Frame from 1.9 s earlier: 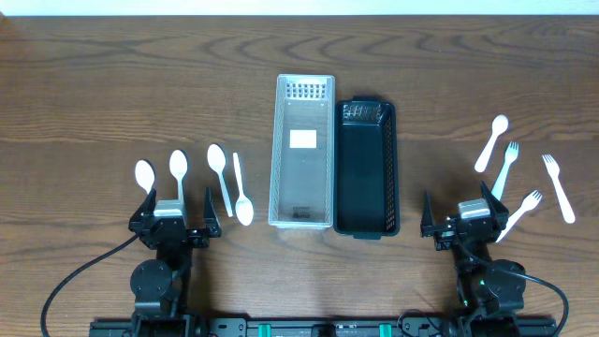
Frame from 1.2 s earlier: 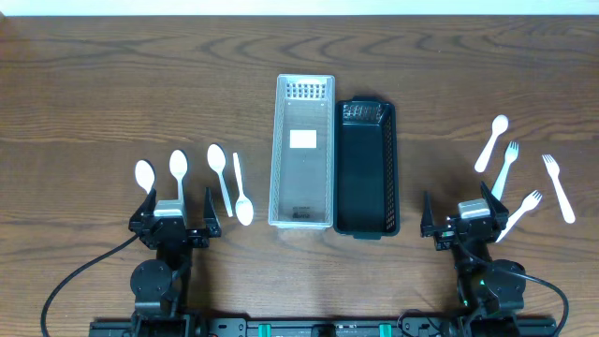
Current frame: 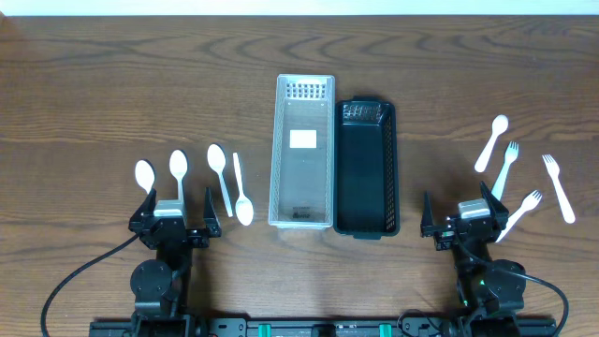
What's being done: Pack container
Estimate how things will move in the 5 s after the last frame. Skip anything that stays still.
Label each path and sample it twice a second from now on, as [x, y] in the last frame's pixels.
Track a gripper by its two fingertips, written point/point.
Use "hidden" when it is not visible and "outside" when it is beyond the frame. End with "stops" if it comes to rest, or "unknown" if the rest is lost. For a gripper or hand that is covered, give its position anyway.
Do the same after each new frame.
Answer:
robot's left gripper: [155, 191]/[206, 190] [155, 191]/[206, 190] [155, 191]/[206, 190] [150, 198]/[201, 192] [135, 184]/[191, 175] [136, 186]/[191, 177] stops
robot's right gripper: [427, 194]/[479, 184] [427, 194]/[479, 184] [427, 193]/[478, 185] [421, 199]/[467, 199] [452, 156]/[505, 164] [488, 122]/[536, 139] [491, 102]/[533, 118] [483, 117]/[523, 131] [476, 121]/[515, 134] [485, 122]/[507, 128] [488, 122]/[503, 127]

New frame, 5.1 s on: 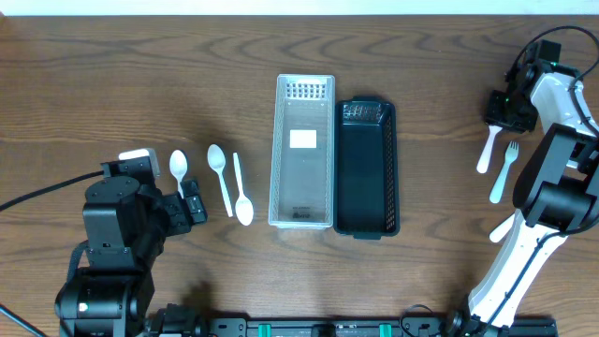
white plastic spoon: [490, 143] [490, 143] [450, 157] [402, 173] [363, 186] [356, 186] stops
robot's left gripper: [140, 188]/[194, 180] [140, 188]/[194, 180] [140, 193]/[195, 184] [142, 199]/[195, 191] stops
robot's right gripper: [489, 123]/[502, 127] [490, 123]/[501, 126] [467, 92]/[480, 95] [369, 110]/[383, 110] [357, 165]/[370, 166] [351, 127]/[384, 125] [505, 90]/[545, 112] [515, 137]/[548, 162] [500, 144]/[530, 164] [497, 149]/[513, 159] [502, 151]/[518, 160]

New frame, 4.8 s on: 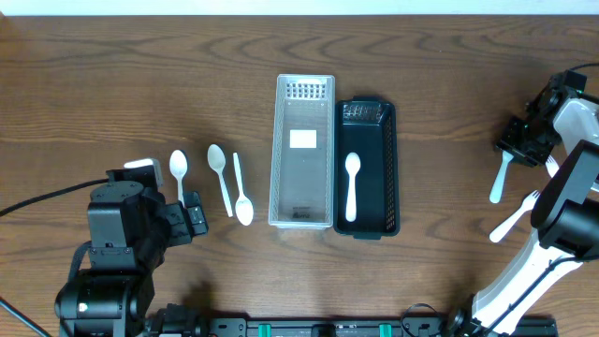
mint plastic fork: [503, 171] [504, 171] [504, 172] [464, 146] [427, 129] [402, 149] [378, 170] [373, 174] stops
robot's right gripper: [498, 149]/[513, 158] [505, 153]/[520, 160] [509, 155]/[517, 159] [499, 144]/[507, 148] [400, 101]/[410, 102] [363, 148]/[372, 149] [357, 140]/[378, 141] [514, 104]/[539, 125] [537, 174]/[559, 201] [524, 190]/[545, 216] [527, 199]/[537, 210]

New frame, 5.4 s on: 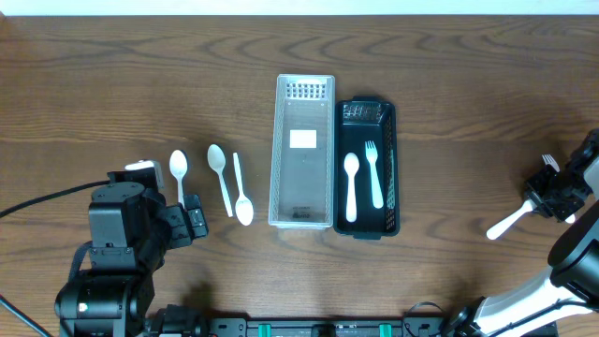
white plastic fork: [515, 215] [453, 185] [385, 155] [369, 168] [361, 175] stops
robot's right gripper: [528, 201]/[533, 208] [485, 124]/[494, 129] [379, 128]/[389, 130] [359, 149]/[382, 150] [418, 87]/[454, 91] [547, 100]/[587, 111] [538, 142]/[574, 146] [545, 164]/[577, 170] [540, 170]/[569, 176] [539, 162]/[560, 166] [532, 160]/[553, 163]

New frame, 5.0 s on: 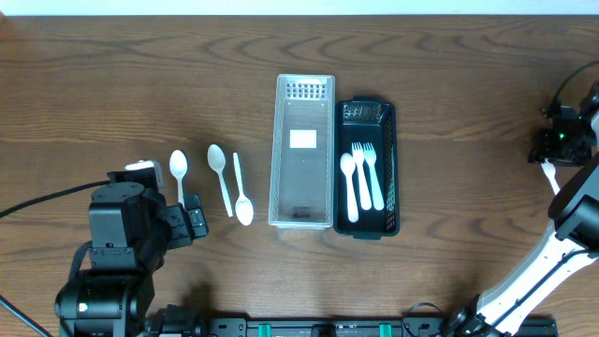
white plastic fork: [555, 185] [554, 186] [553, 188] [552, 188] [539, 178] [466, 133] [388, 150] [365, 175] [360, 193] stops
robot's left gripper: [143, 206]/[196, 197] [143, 206]/[196, 197] [143, 206]/[196, 197] [143, 206]/[196, 197] [143, 206]/[196, 197] [143, 206]/[196, 198] [143, 208]/[196, 199] [143, 209]/[196, 201] [143, 210]/[197, 201] [125, 203]/[183, 193] [150, 157]/[200, 144]
robot's right gripper: [532, 160]/[553, 163] [541, 168]/[562, 171] [545, 168]/[558, 171] [547, 168]/[556, 170] [543, 163]/[551, 166] [472, 95]/[482, 96] [372, 121]/[382, 121] [354, 160]/[363, 160] [345, 155]/[377, 152] [432, 90]/[487, 99] [465, 123]/[513, 140]

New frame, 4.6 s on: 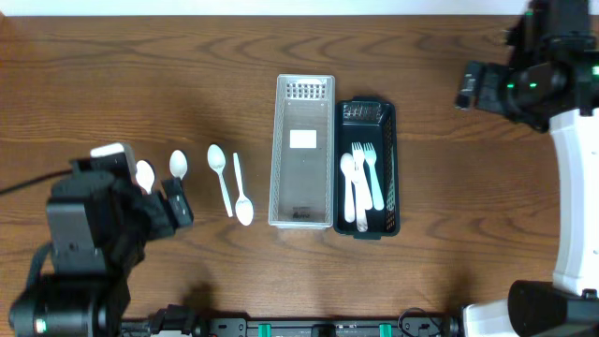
robot's left gripper: [119, 193]/[179, 180] [157, 158]/[205, 146] [183, 178]/[224, 168] [187, 175]/[228, 165] [195, 173]/[235, 165] [197, 177]/[236, 169] [193, 166]/[234, 158] [192, 170]/[233, 161] [189, 179]/[229, 170] [203, 178]/[217, 175] [209, 182]/[210, 182]
robot's right gripper: [461, 91]/[515, 105] [462, 128]/[509, 144] stops

